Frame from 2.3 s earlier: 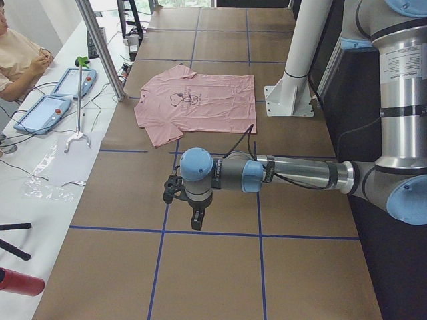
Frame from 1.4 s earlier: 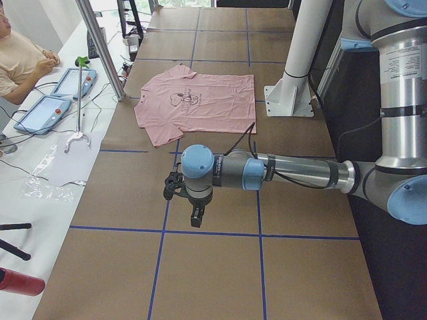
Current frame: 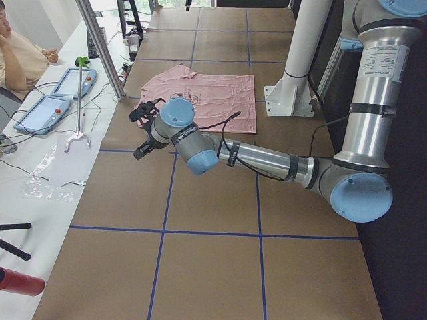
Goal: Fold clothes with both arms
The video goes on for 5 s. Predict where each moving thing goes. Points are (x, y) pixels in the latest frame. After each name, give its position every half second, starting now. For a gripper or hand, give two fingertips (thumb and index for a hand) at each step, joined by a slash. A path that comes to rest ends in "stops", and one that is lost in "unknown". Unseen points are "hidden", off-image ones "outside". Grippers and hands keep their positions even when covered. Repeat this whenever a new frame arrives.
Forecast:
human hand on the left: (1, 33)/(3, 29) outside outside outside outside outside (60, 47)/(65, 45) stops
human hand on the right: (55, 51)/(58, 58) (56, 51)/(58, 58) (57, 52)/(59, 58) (56, 52)/(59, 57) (55, 51)/(60, 53) (54, 49)/(60, 49) stops
robot's left gripper: (140, 156)/(158, 142) (149, 149)/(164, 134) (151, 144)/(165, 129) stops
robot's right gripper: (189, 12)/(188, 8) (174, 38)/(176, 32) (173, 55)/(174, 50) (175, 64)/(177, 60) (178, 66)/(179, 61) (179, 66)/(180, 62) (180, 67)/(181, 62) (181, 67)/(181, 63) (181, 66)/(181, 66) (179, 65)/(179, 65) (176, 72)/(176, 72)

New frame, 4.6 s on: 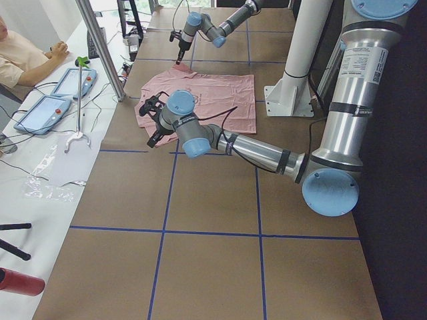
robot's left gripper: (152, 144)/(166, 129) (152, 145)/(165, 130) (152, 145)/(165, 131) (152, 146)/(166, 131) (156, 142)/(166, 128) (155, 139)/(160, 128) (153, 143)/(156, 134) (152, 149)/(155, 140) (152, 149)/(154, 141) (154, 148)/(156, 141) (156, 145)/(156, 144)
robot's right gripper: (178, 65)/(178, 65) (175, 73)/(175, 73) (175, 80)/(175, 80) (173, 83)/(175, 78) (170, 65)/(173, 58) (180, 39)/(180, 33) (183, 36)/(183, 30) stops

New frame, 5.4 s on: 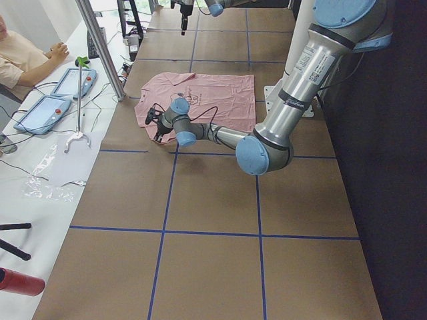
human hand on the left: (57, 47)/(63, 44) (57, 47)/(63, 44) (57, 47)/(63, 44) (56, 47)/(62, 44) (55, 47)/(61, 44) (55, 47)/(60, 43) (56, 47)/(62, 44) (53, 45)/(58, 43) (55, 46)/(61, 43) (56, 46)/(63, 43) (51, 45)/(53, 39)
robot's left gripper: (156, 139)/(156, 139) (160, 134)/(160, 134) (165, 126)/(165, 126) (168, 116)/(168, 116) (163, 111)/(163, 111) (166, 110)/(166, 107) (178, 104)/(180, 92) (202, 103)/(205, 90) (228, 112)/(229, 99) (245, 126)/(244, 119) (251, 133)/(250, 126)
robot's right gripper: (183, 36)/(183, 30) (183, 36)/(183, 30) (183, 36)/(183, 30) (183, 37)/(183, 30) (184, 37)/(183, 31) (184, 38)/(183, 31) (189, 44)/(189, 39) (211, 61)/(213, 54) (234, 66)/(236, 61) (239, 68)/(240, 62) (239, 68)/(241, 62)

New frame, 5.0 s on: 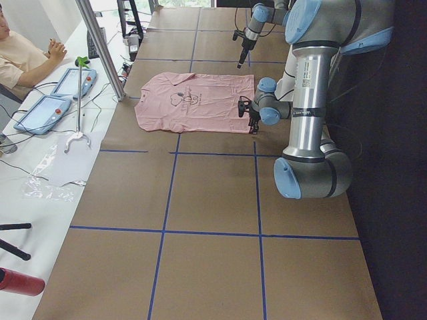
human hand on the left: (51, 45)/(53, 39) (51, 45)/(54, 39) (51, 45)/(55, 39) (52, 46)/(57, 40) (54, 46)/(59, 42) (56, 47)/(62, 44) stops
robot's left gripper: (250, 133)/(250, 126) (252, 135)/(251, 129) (253, 133)/(252, 132) (254, 132)/(254, 131) (254, 130)/(254, 130) (254, 130)/(254, 129) (254, 130)/(254, 129) (254, 130)/(254, 129) (254, 130)/(254, 129) (254, 129)/(254, 129) (256, 119)/(256, 118)
robot's right gripper: (239, 68)/(241, 62) (239, 68)/(241, 62) (239, 68)/(241, 62) (239, 69)/(241, 63) (244, 74)/(246, 69) (248, 78)/(250, 73) (249, 77)/(250, 73) (250, 78)/(250, 74) (250, 78)/(251, 75) (251, 77)/(251, 77) (251, 69)/(251, 69)

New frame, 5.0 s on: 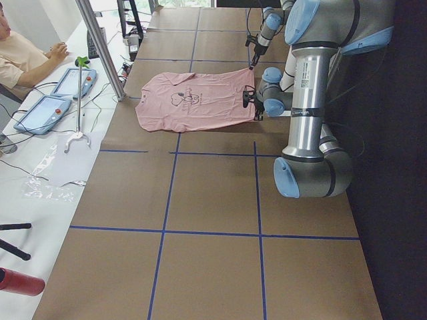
pink T-shirt: (197, 101) (213, 99) (211, 101) (208, 104) (205, 105) stops
robot's left gripper: (256, 120)/(256, 120) (271, 83)/(271, 83) (257, 81)/(257, 80) (217, 93)/(217, 93) (195, 104)/(195, 104) (183, 118)/(183, 118) (181, 125)/(181, 125) (182, 127)/(183, 123) (191, 125)/(195, 113) (217, 128)/(217, 115) (232, 128)/(231, 122)
robot's right gripper: (251, 70)/(251, 70) (260, 44)/(260, 44) (252, 40)/(252, 40) (218, 49)/(218, 49) (193, 56)/(193, 56) (183, 67)/(183, 66) (183, 71)/(183, 71) (184, 75)/(184, 73) (187, 71)/(188, 64) (192, 65)/(192, 56) (193, 64)/(193, 56)

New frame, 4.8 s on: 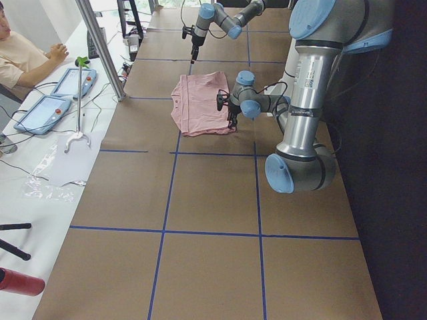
robot's left gripper: (229, 128)/(228, 120) (235, 129)/(234, 123) (235, 131)/(234, 125) (235, 129)/(235, 128) (231, 130)/(231, 130) (221, 135)/(221, 135) (221, 132)/(222, 127) (229, 131)/(229, 122) (233, 130)/(233, 122) (233, 132)/(233, 124) (233, 132)/(233, 126)

